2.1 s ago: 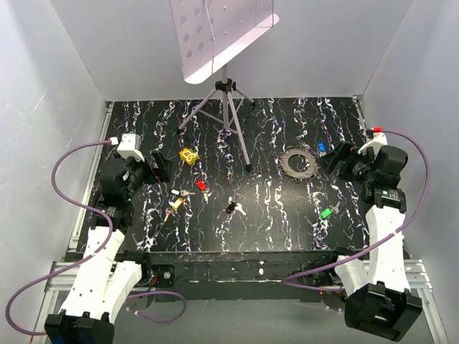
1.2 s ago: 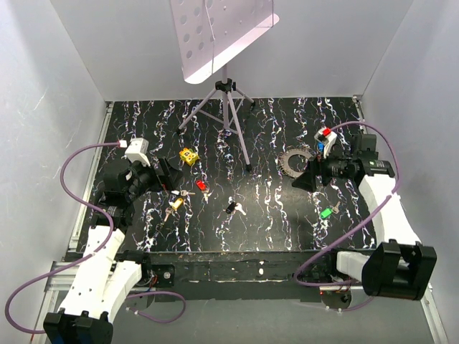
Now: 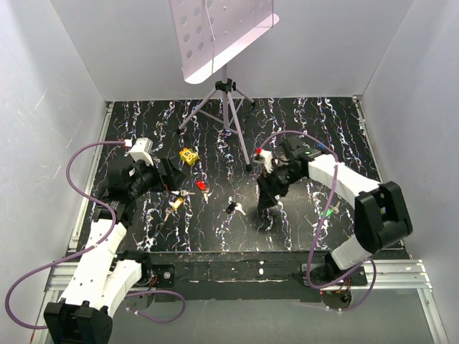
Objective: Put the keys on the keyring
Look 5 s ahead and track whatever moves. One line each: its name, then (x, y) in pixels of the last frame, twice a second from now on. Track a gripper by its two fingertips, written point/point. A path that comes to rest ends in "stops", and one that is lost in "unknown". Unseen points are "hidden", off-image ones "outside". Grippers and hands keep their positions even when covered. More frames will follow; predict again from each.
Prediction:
silver key with black tag: (235, 208) (235, 208) (235, 208) (235, 208) (235, 208) (235, 208) (234, 208) (234, 209) (240, 208) (250, 206) (261, 204)
robot's left gripper: (164, 174)/(186, 174) (164, 174)/(186, 174) (164, 175)/(186, 174) (164, 174)/(186, 174) (164, 174)/(186, 174) (164, 174)/(186, 174) (164, 174)/(186, 174) (165, 175)/(186, 174) (182, 173)/(199, 182) (213, 188)/(224, 205) (223, 196)/(235, 208)
robot's right gripper: (258, 209)/(265, 199) (240, 210)/(245, 206) (238, 208)/(242, 205) (236, 207)/(241, 203) (236, 207)/(240, 204) (234, 204)/(238, 202) (235, 205)/(237, 204) (236, 205)/(236, 205) (244, 197)/(244, 197) (263, 197)/(263, 197) (265, 197)/(265, 197)

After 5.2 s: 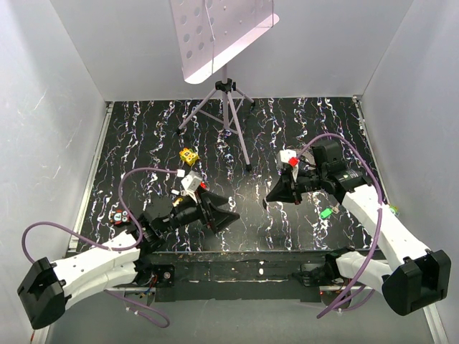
silver key with black tag: (265, 204) (264, 211) (264, 212) (264, 214) (265, 217) (265, 222) (267, 225) (269, 231) (268, 233) (270, 219) (280, 219)
robot's left gripper: (228, 200)/(240, 214) (240, 213)/(252, 233) (242, 212)/(254, 233) (246, 215)/(256, 234) (252, 211)/(258, 222) (256, 216)/(261, 228) (257, 221)/(262, 234) (255, 220)/(260, 232) (227, 203)/(242, 230) (222, 202)/(240, 224) (216, 202)/(236, 222)
robot's right gripper: (266, 198)/(266, 198) (265, 205)/(265, 205) (265, 207)/(265, 207) (265, 209)/(265, 209) (266, 213)/(266, 213) (267, 218)/(267, 218) (269, 223)/(269, 223) (270, 227)/(270, 227) (270, 230)/(270, 230) (270, 217)/(270, 217) (295, 227)/(295, 227)

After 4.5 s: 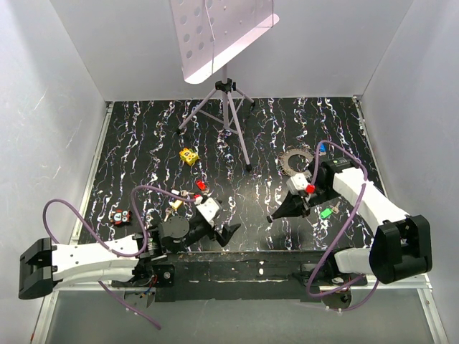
silver key with black tag: (270, 219) (281, 219) (291, 219) (298, 219) stops
robot's left gripper: (221, 201)/(240, 223) (216, 203)/(236, 223) (214, 205)/(234, 224) (213, 205)/(233, 223) (213, 205)/(233, 223) (212, 205)/(232, 223) (211, 206)/(231, 224) (210, 206)/(231, 224) (210, 207)/(230, 225) (200, 195)/(223, 209) (178, 173)/(203, 180)
robot's right gripper: (271, 217)/(271, 217) (297, 227)/(297, 227) (300, 220)/(300, 220) (294, 214)/(294, 214) (293, 213)/(293, 213) (291, 211)/(291, 211) (291, 211)/(291, 211) (290, 212)/(291, 211) (291, 207)/(293, 205) (305, 180)/(310, 178) (313, 164)/(320, 163)

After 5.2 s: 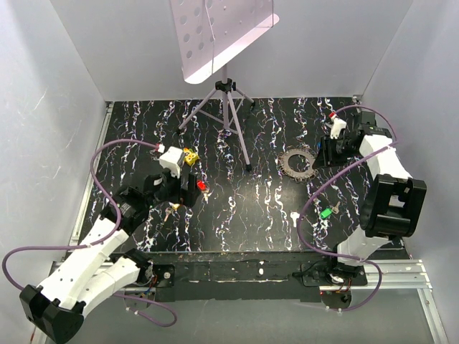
large metal keyring disc: (298, 163) (298, 163) (298, 163) (298, 162) (297, 161) (296, 161) (297, 159) (298, 160) (286, 172) (271, 187) (256, 204)
robot's left gripper: (176, 182)/(200, 190) (173, 182)/(198, 192) (173, 182)/(198, 191) (173, 181)/(198, 191) (173, 181)/(197, 191) (174, 181)/(199, 191) (174, 182)/(199, 191) (177, 181)/(201, 192) (180, 180)/(203, 193) (197, 181)/(211, 205) (219, 182)/(229, 207)
robot's right gripper: (313, 167)/(319, 166) (313, 177)/(317, 178) (312, 175)/(316, 176) (313, 175)/(316, 177) (310, 174)/(313, 176) (311, 173)/(313, 174) (313, 171)/(313, 171) (321, 146)/(321, 146) (309, 143)/(309, 143) (271, 176)/(271, 176) (254, 199)/(254, 199)

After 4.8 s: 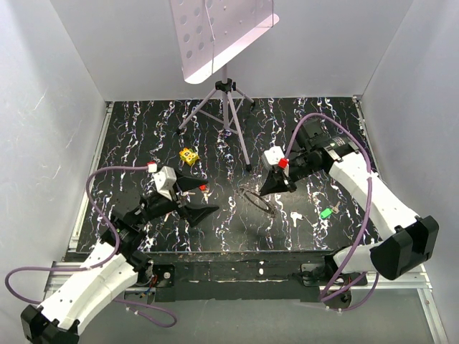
large metal keyring disc: (257, 201) (253, 209) (250, 220) (251, 221) (252, 221) (251, 221) (249, 220) (247, 222) (248, 222) (248, 224) (246, 218)
robot's left gripper: (208, 181)/(219, 205) (237, 193)/(245, 216) (243, 196)/(249, 212) (247, 201)/(250, 209) (249, 203)/(251, 211) (252, 206)/(253, 208) (249, 205)/(250, 207) (245, 211)/(246, 212) (247, 210)/(248, 212) (248, 210)/(248, 211) (233, 203)/(242, 222)
robot's right gripper: (259, 194)/(259, 194) (253, 204)/(253, 204) (252, 205)/(252, 205) (252, 206)/(252, 206) (252, 206)/(252, 206) (252, 206)/(252, 206) (253, 209)/(251, 206) (253, 209)/(250, 204) (251, 209)/(248, 204) (248, 208)/(248, 208) (245, 205)/(245, 205)

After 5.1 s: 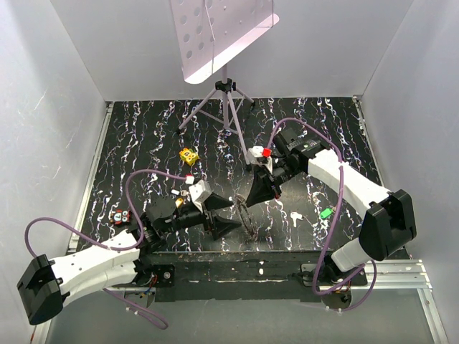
large metal keyring disc: (246, 217) (245, 219) (245, 221) (245, 220) (245, 221) (243, 218) (245, 226) (249, 225) stops
robot's left gripper: (233, 203)/(241, 222) (238, 197)/(246, 213) (242, 201)/(246, 209) (242, 201)/(246, 209) (244, 205)/(245, 206) (241, 206)/(242, 208) (243, 214)/(244, 215) (247, 211)/(248, 212) (245, 209)/(246, 211) (240, 205)/(245, 214) (240, 203)/(245, 213)

